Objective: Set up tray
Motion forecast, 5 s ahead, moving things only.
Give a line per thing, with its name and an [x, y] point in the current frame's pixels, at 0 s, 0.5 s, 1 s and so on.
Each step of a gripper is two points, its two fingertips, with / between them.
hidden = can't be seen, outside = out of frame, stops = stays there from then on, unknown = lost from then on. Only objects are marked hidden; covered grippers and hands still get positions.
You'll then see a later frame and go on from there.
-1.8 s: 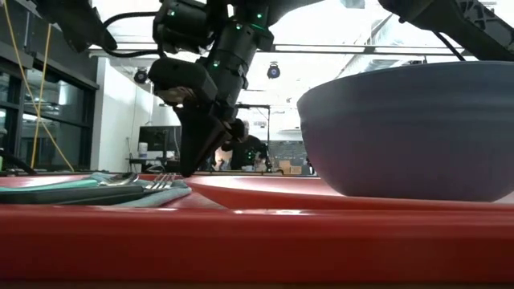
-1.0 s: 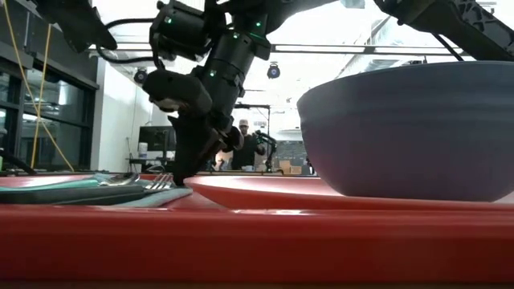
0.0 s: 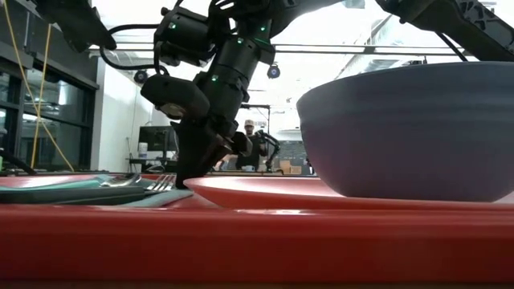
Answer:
light teal cloth napkin: [90, 194] [98, 195] [105, 195] stops
black-handled fork: [92, 193] [108, 193] [125, 192] [131, 192] stops
teal-handled spoon: [68, 186] [87, 186] [105, 186] [112, 186] stops
robot's left gripper: [116, 48]/[114, 43] [114, 47]/[112, 43] [114, 47]/[112, 43] [114, 47]/[112, 43] [114, 47]/[112, 43] [122, 23]/[120, 18] outside [104, 11]/[100, 7] [109, 30]/[105, 26] [123, 57]/[121, 54] [123, 67]/[121, 66]
robot's right gripper: [188, 198]/[188, 198] [202, 202]/[202, 202] [210, 188]/[210, 188] [190, 173]/[190, 173] [172, 109]/[172, 109] outside outside outside outside [378, 3]/[378, 3] [366, 35]/[366, 35]

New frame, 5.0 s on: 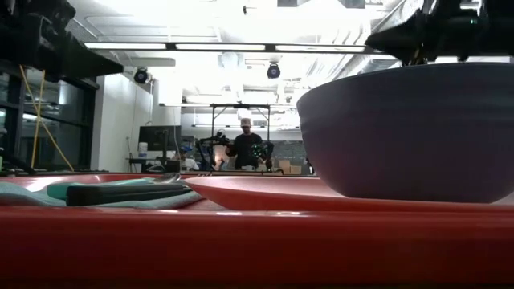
robot's left gripper: [123, 67]/[121, 66] [123, 72]/[122, 72] [122, 31]/[120, 30] [124, 32]/[122, 32] [120, 45]/[117, 44] [126, 63]/[124, 63] stops
robot's right gripper: [366, 35]/[366, 35] [389, 29]/[389, 29] [404, 26]/[404, 26] [410, 15]/[410, 15] [400, 42]/[400, 42] [399, 47]/[399, 47] stops

